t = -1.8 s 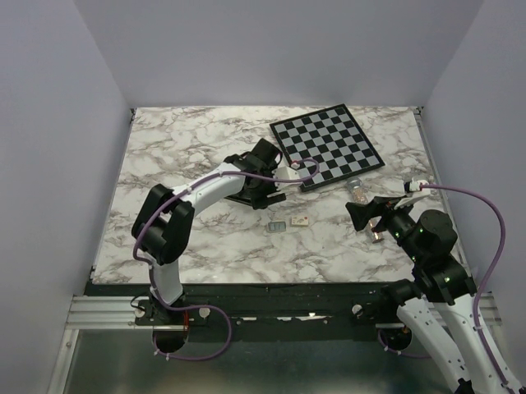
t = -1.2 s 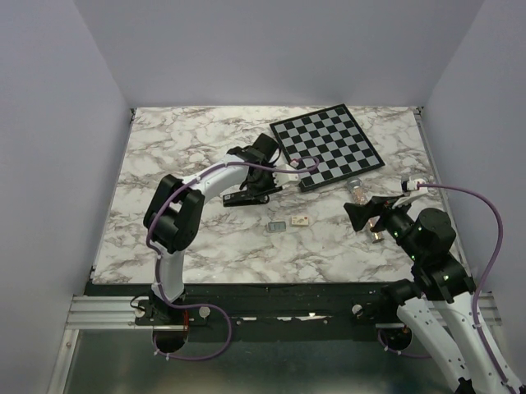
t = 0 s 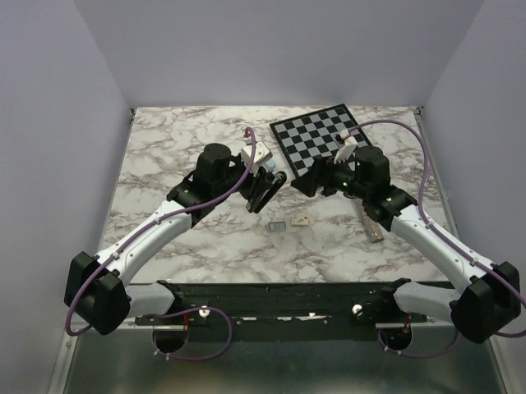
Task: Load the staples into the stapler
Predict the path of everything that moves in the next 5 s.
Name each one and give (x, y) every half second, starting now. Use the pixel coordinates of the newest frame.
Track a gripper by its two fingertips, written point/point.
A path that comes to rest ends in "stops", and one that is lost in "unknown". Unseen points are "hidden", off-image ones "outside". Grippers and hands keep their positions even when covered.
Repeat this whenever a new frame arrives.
black stapler: (267, 191) (270, 191) (273, 193) (280, 186) (281, 179) (277, 176) (277, 179) (279, 187) (283, 188) (284, 192) (284, 195)
robot's left gripper: (267, 177)/(272, 183) (270, 175)/(275, 181) (273, 178)/(279, 185) (268, 171)/(274, 178) (239, 179)/(247, 182) (232, 183)/(237, 183) (233, 202)/(241, 199) (212, 203)/(226, 197) (189, 197)/(212, 192) (264, 172)/(283, 198) (289, 187)/(294, 199)
robot's right gripper: (293, 182)/(310, 178) (281, 180)/(293, 178) (283, 176)/(284, 176) (303, 168)/(303, 168) (315, 163)/(315, 163) (319, 163)/(319, 163) (317, 163)/(317, 163) (322, 166)/(322, 166) (323, 169)/(323, 169) (323, 172)/(323, 172) (323, 174)/(323, 174)

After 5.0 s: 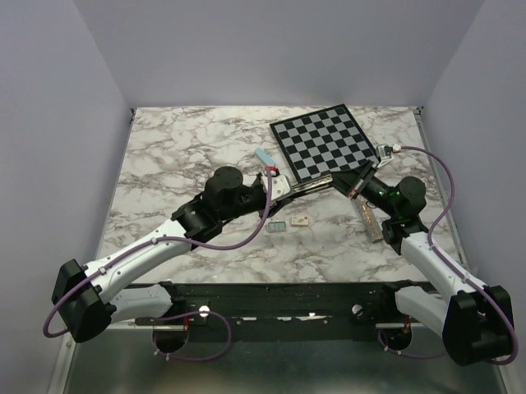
black stapler: (284, 195) (284, 196) (280, 199) (258, 204) (235, 212) (232, 216) (233, 217) (233, 217) (233, 217) (232, 208) (228, 201)
robot's left gripper: (289, 187)/(294, 200) (292, 189)/(296, 198) (294, 193)/(296, 199) (261, 195)/(263, 201) (243, 208)/(244, 213) (242, 210)/(243, 215) (238, 203)/(243, 223) (192, 139)/(222, 150) (167, 148)/(200, 146) (151, 148)/(184, 141) (143, 148)/(176, 139)
robot's right gripper: (323, 174)/(323, 174) (323, 176)/(323, 176) (322, 179)/(322, 179) (318, 183)/(322, 188) (323, 192)/(337, 193) (321, 202)/(337, 201) (306, 206)/(322, 201) (279, 201)/(296, 188) (252, 213)/(264, 192) (250, 213)/(255, 200) (237, 202)/(239, 199)

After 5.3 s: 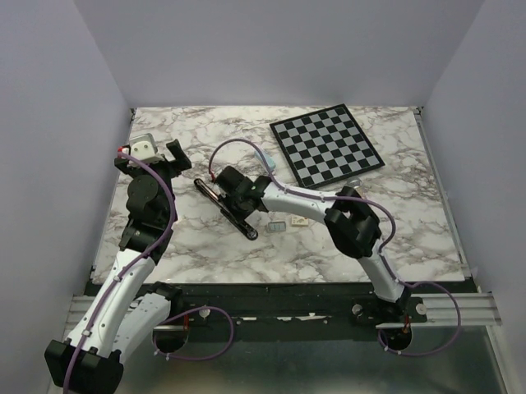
black stapler: (226, 209) (237, 222) (241, 227) stops
robot's right gripper: (235, 221)/(237, 218) (249, 241)/(256, 236) (245, 237)/(268, 222) (270, 218)/(286, 213) (272, 218)/(277, 216) (270, 221)/(274, 219) (271, 225)/(275, 223) stops

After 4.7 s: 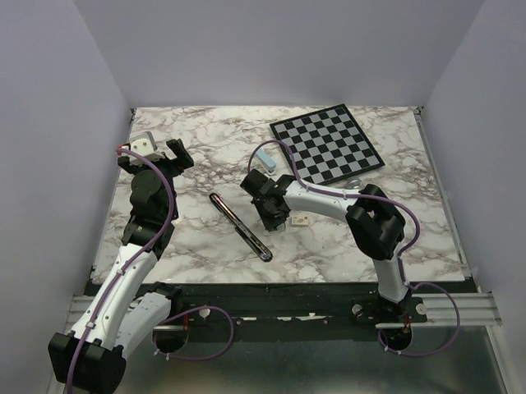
robot's right gripper: (270, 228)/(274, 226) (270, 228)/(273, 226) (258, 224)/(261, 222) (250, 233)/(252, 231) (251, 236)/(253, 234) (251, 236)/(253, 234) (251, 237)/(253, 235) (252, 238)/(254, 236) (251, 240)/(256, 235) (247, 235)/(257, 227) (249, 231)/(259, 223)

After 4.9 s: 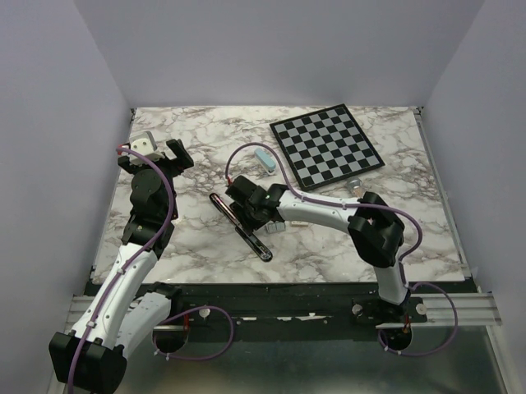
robot's left gripper: (147, 150)/(177, 139) (146, 150)/(177, 139) (146, 150)/(177, 139) (147, 150)/(178, 140) (148, 150)/(178, 140) (171, 156)/(199, 146) (186, 193)/(210, 181) (198, 194)/(220, 183) (205, 202)/(224, 192) (213, 202)/(222, 197) (214, 197)/(221, 193)
robot's right gripper: (247, 229)/(258, 221) (251, 233)/(261, 226) (254, 241)/(265, 233) (260, 247)/(270, 239) (254, 243)/(272, 229) (258, 248)/(275, 231) (256, 250)/(270, 230) (257, 252)/(270, 233) (254, 254)/(264, 240) (257, 249)/(261, 243) (259, 247)/(262, 243)

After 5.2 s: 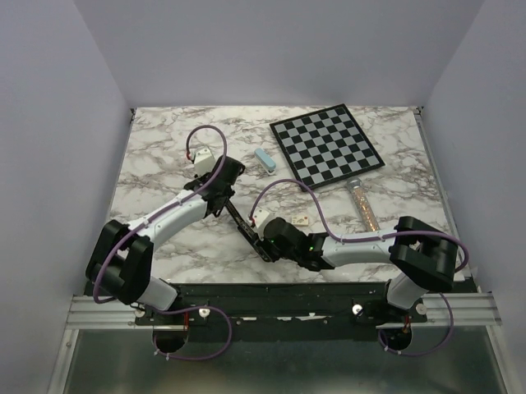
black stapler: (247, 230) (251, 236) (254, 239) (254, 242) (254, 243) (255, 244) (256, 243) (256, 240) (254, 237) (255, 234) (263, 229)
robot's left gripper: (217, 194)/(224, 190) (226, 199)/(234, 194) (227, 201)/(235, 197) (223, 210)/(238, 207) (219, 203)/(236, 203) (225, 202)/(240, 206) (236, 204)/(246, 208) (237, 201)/(246, 204) (228, 196)/(238, 199) (229, 201)/(239, 203) (232, 204)/(241, 205)
robot's right gripper: (259, 246)/(262, 242) (260, 246)/(263, 242) (260, 246)/(263, 242) (259, 245)/(262, 242) (259, 245)/(262, 242) (259, 248)/(261, 245) (260, 246)/(262, 242) (258, 243)/(264, 235) (263, 243)/(277, 226) (266, 237)/(279, 230) (268, 233)/(276, 232)

